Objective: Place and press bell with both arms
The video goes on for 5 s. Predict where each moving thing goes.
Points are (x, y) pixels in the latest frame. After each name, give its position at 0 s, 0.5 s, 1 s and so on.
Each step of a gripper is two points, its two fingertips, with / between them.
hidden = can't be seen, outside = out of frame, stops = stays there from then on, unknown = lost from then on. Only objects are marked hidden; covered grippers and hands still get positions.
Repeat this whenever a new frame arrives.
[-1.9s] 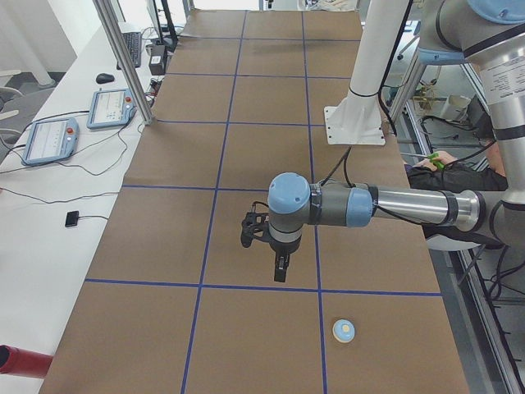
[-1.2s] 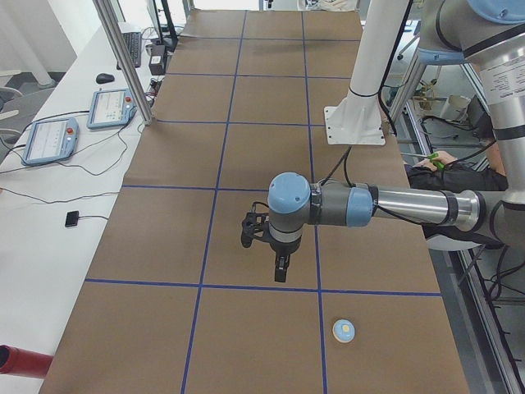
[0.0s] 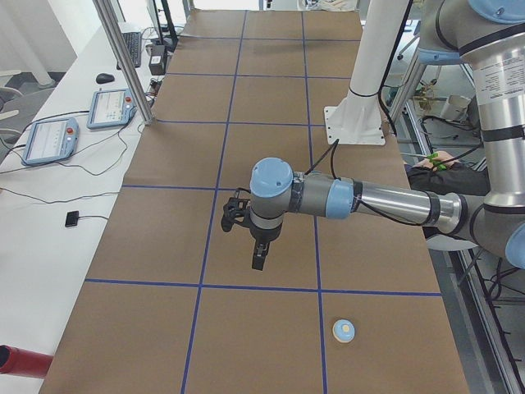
robot's left gripper: (259, 267)/(266, 239) (266, 268)/(273, 242) (302, 292)/(307, 264) (331, 323)/(335, 293) (345, 340)/(349, 310) (332, 339)/(337, 309) (332, 343)/(336, 313) (335, 343)/(338, 314) (338, 344)/(341, 315) stops

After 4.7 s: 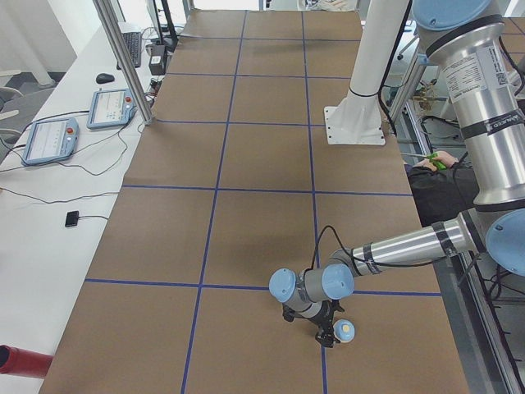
small blue bell: (344, 331) (344, 331) (344, 331) (330, 304) (314, 273) (297, 240) (277, 197) (257, 153) (246, 127) (245, 122) (244, 120)
robot's left gripper: (338, 341)/(342, 312) (340, 346)/(345, 317) (339, 342)/(343, 319) (341, 330)/(346, 311) (327, 289)/(331, 271) (290, 250)/(294, 234) (258, 197)/(262, 183) (249, 150)/(250, 140) (242, 132)/(243, 123) (243, 124)/(243, 115) (243, 126)/(243, 116)

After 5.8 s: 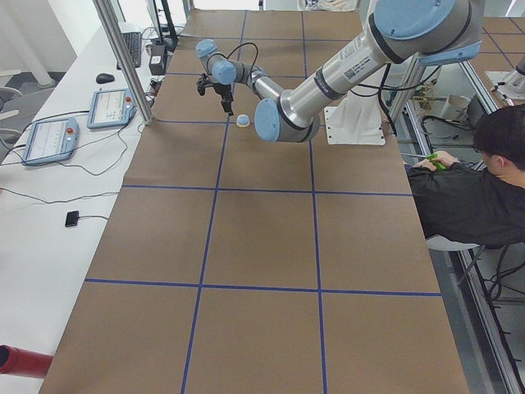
robot's left gripper: (230, 115)/(231, 102) (212, 136)/(217, 120) (200, 190)/(213, 172) (219, 265)/(232, 240) (244, 294)/(255, 265) stops
robot's right gripper: (257, 8)/(253, 2) (244, 18)/(241, 13) (239, 32)/(236, 27) (239, 52)/(237, 46) (238, 75)/(237, 66) (239, 102)/(239, 96) (237, 111)/(237, 111) stops

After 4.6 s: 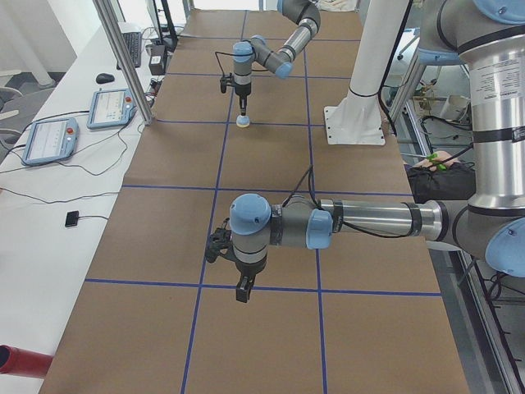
robot's left gripper: (246, 297)/(256, 268) (246, 297)/(256, 268) (246, 297)/(257, 268) (247, 298)/(257, 269) (248, 295)/(256, 266) (248, 281)/(256, 252) (247, 280)/(255, 251) (245, 285)/(257, 257) (255, 289)/(262, 259) (259, 286)/(263, 256) (262, 289)/(265, 259)
robot's right gripper: (238, 113)/(238, 113) (238, 114)/(238, 114) (237, 113)/(237, 113) (232, 107)/(232, 106) (221, 89)/(222, 80) (217, 53)/(216, 45) (228, 19)/(225, 12) (246, 5)/outside (259, 4)/outside (263, 6)/outside (262, 8)/(261, 2)

